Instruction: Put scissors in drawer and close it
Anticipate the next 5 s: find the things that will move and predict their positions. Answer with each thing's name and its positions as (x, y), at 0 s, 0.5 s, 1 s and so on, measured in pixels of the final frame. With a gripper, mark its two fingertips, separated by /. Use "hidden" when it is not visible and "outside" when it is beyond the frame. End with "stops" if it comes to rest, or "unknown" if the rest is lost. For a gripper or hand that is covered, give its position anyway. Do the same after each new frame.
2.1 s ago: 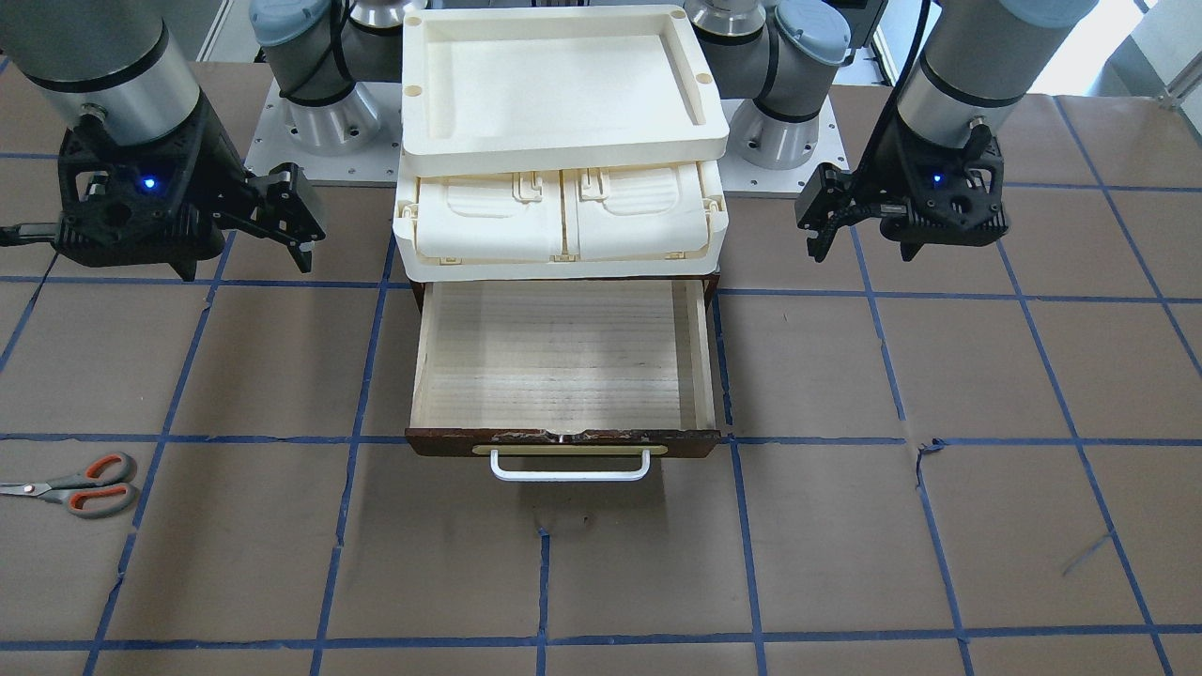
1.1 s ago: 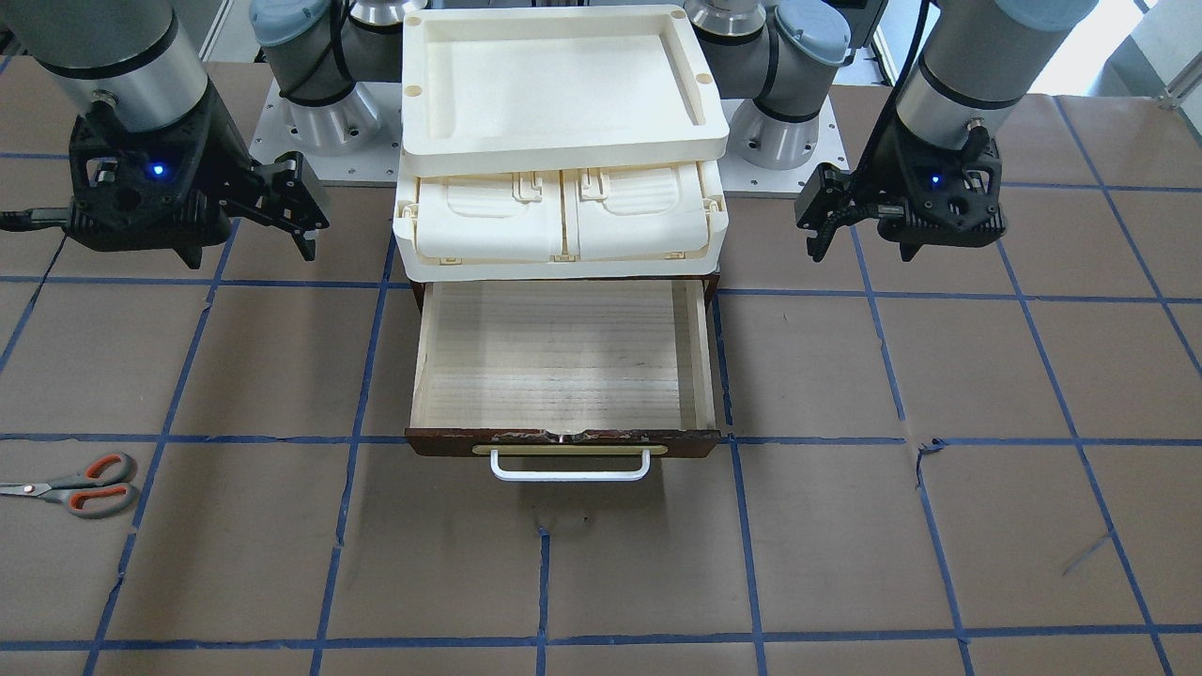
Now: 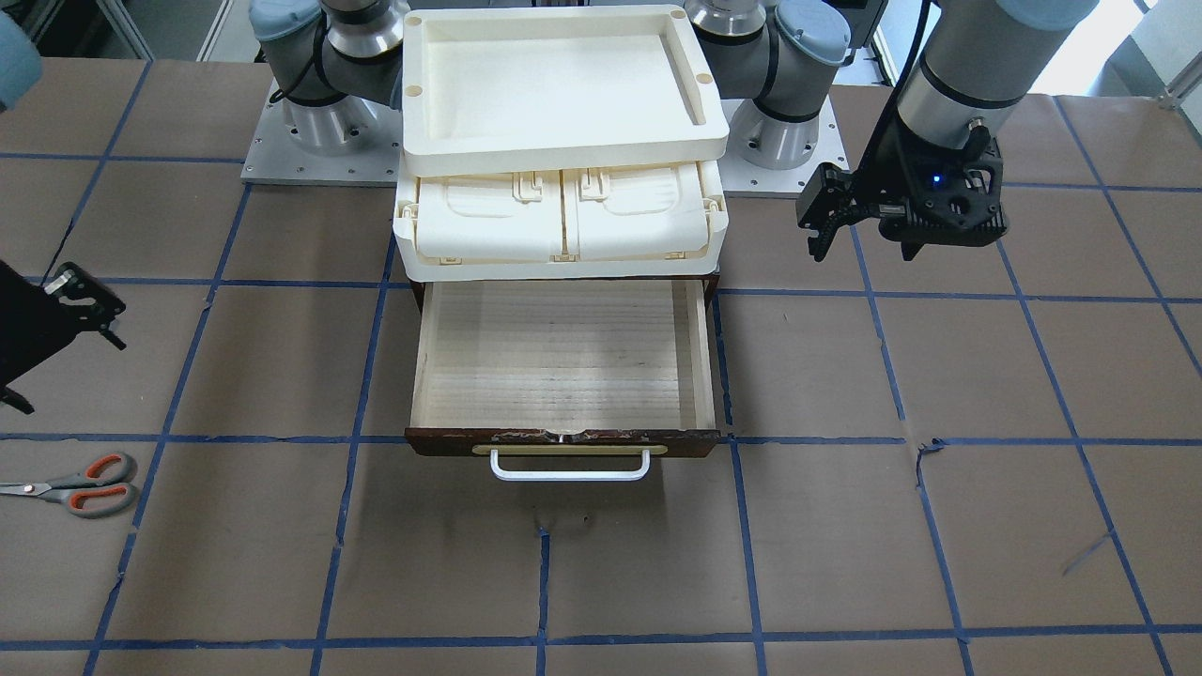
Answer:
orange and grey scissors: (62, 486) (62, 486) (62, 486) (62, 486) (62, 486) (62, 486) (64, 480) (78, 469) (108, 454) (138, 440) (323, 396)
robot's left gripper: (900, 254)/(815, 250) (900, 255)/(815, 251) (899, 254)/(814, 250) (898, 254)/(813, 250) (898, 254)/(813, 250) (896, 230)/(812, 228) (894, 231)/(809, 224) (901, 219)/(816, 215) (905, 214)/(821, 214) (906, 221)/(823, 221) (915, 233)/(831, 232)
robot's right gripper: (115, 344)/(27, 401) (31, 398)/outside (23, 436)/outside (40, 450)/(15, 522) (44, 449)/(22, 519) (51, 451)/(32, 515) (51, 466)/(40, 504) (40, 475)/(33, 498) (24, 469)/(12, 494) (135, 427)/(123, 453) (379, 369)/(371, 393)

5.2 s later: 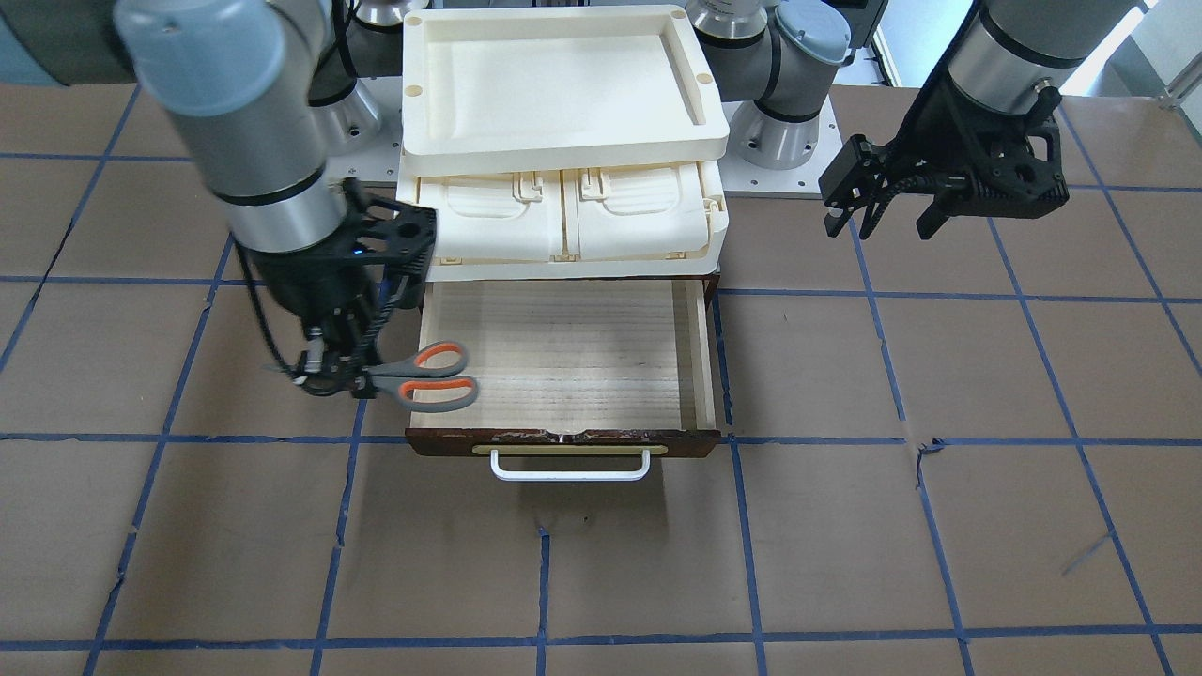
orange and grey scissors: (402, 377) (494, 368) (579, 359) (581, 363) (584, 368) (583, 375) (583, 382) stops
robot's left gripper: (916, 233)/(831, 232) (910, 242)/(826, 238) (905, 245)/(823, 240) (905, 247)/(823, 242) (934, 279)/(848, 277) (900, 389)/(819, 384) (882, 407)/(805, 401) (887, 392)/(809, 388) (885, 384)/(807, 381) (869, 374)/(794, 371) (861, 401)/(788, 398)
robot's right gripper: (463, 353)/(457, 376) (554, 347)/(552, 369) (560, 352)/(558, 374) (567, 356)/(566, 377) (570, 362)/(569, 383) (570, 368)/(569, 390) (569, 367)/(568, 395) (565, 352)/(554, 409) (460, 310)/(410, 367) (364, 231)/(263, 270) (322, 206)/(214, 214)

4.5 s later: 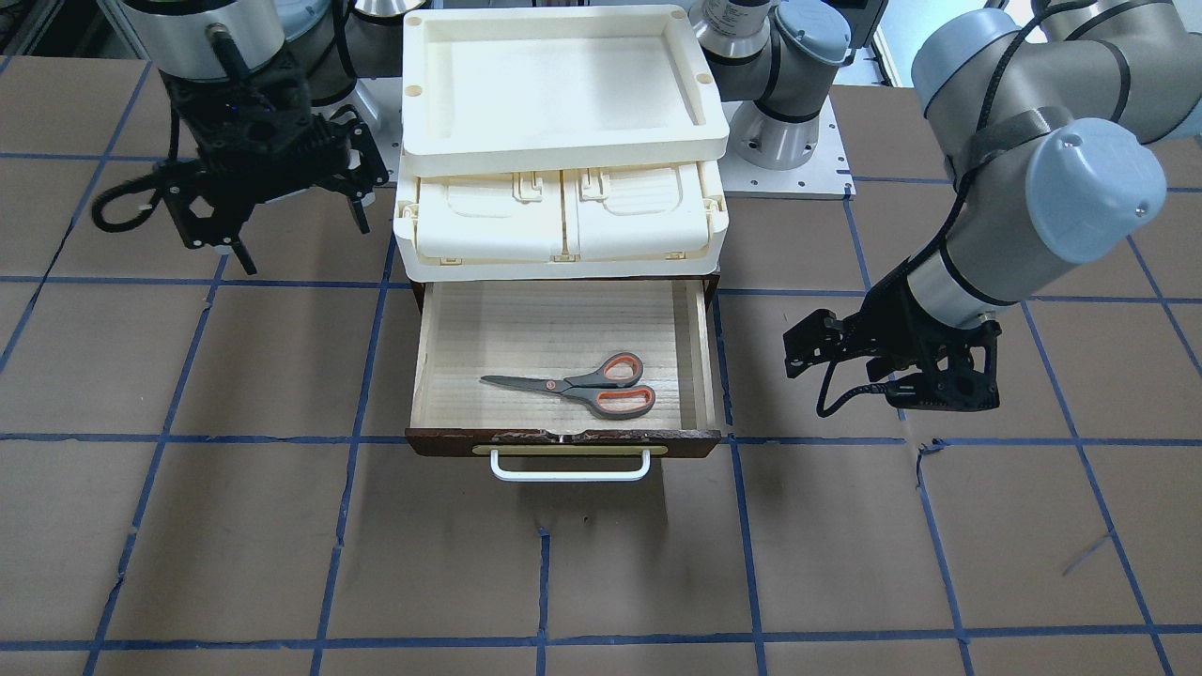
orange and grey scissors: (582, 387) (582, 387) (582, 387) (582, 387) (582, 387) (582, 387) (582, 387) (583, 373) (585, 354) (586, 335) (584, 314)
wooden drawer with white handle: (563, 370) (563, 370) (563, 370) (563, 370) (563, 370) (563, 370) (563, 370) (564, 360) (566, 345) (567, 331) (567, 315)
robot's left gripper: (868, 374)/(793, 371) (860, 403)/(787, 400) (843, 440)/(772, 434) (824, 465)/(756, 458) (806, 492)/(741, 486) (785, 487)/(722, 482) (768, 469)/(706, 463) (759, 450)/(698, 447) (756, 416)/(695, 414) (752, 379)/(692, 379) (748, 357)/(689, 357)
robot's right gripper: (361, 230)/(258, 268) (322, 205)/(214, 213) (282, 223)/(174, 223) (274, 228)/(168, 227) (277, 224)/(170, 224) (280, 221)/(174, 221) (287, 217)/(181, 217) stops

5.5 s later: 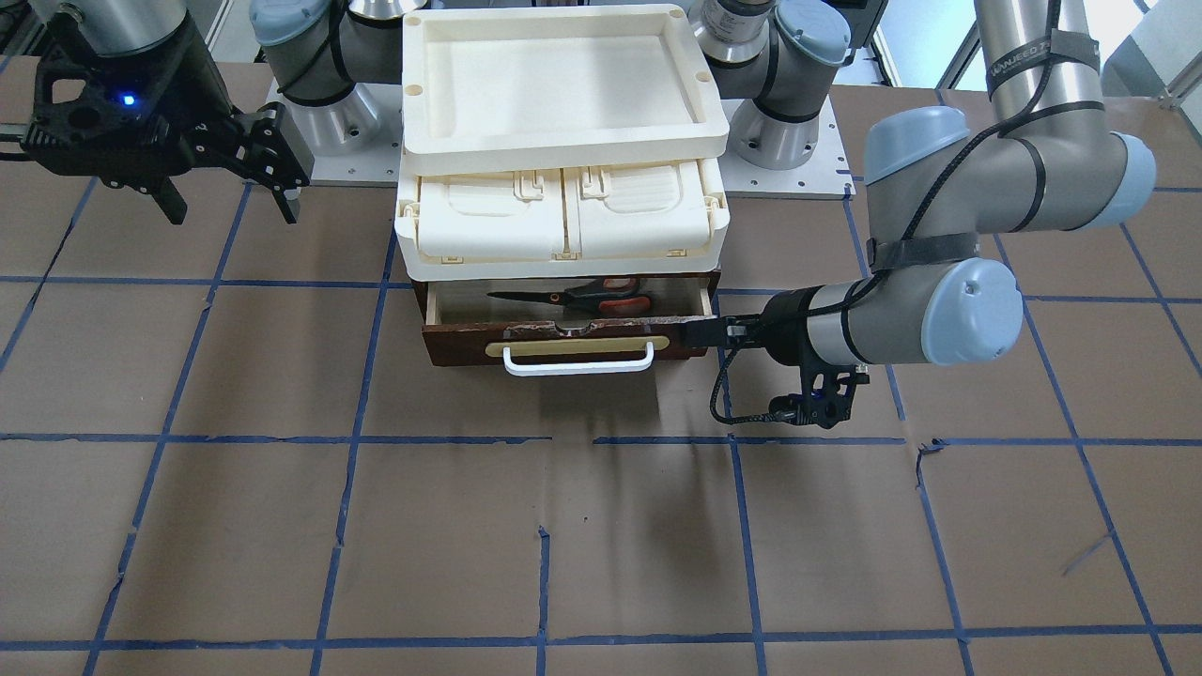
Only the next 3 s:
robot's left gripper: (743, 334)/(685, 336) (744, 312)/(686, 316) (742, 294)/(684, 299) (742, 291)/(684, 297) (781, 359)/(717, 359) (870, 325)/(788, 321) (896, 256)/(810, 253)
robot's right gripper: (288, 215)/(182, 216) (290, 217)/(184, 217) (291, 218)/(186, 218) (291, 217)/(186, 218) (309, 216)/(206, 218) (323, 216)/(220, 220) (323, 220)/(219, 224)

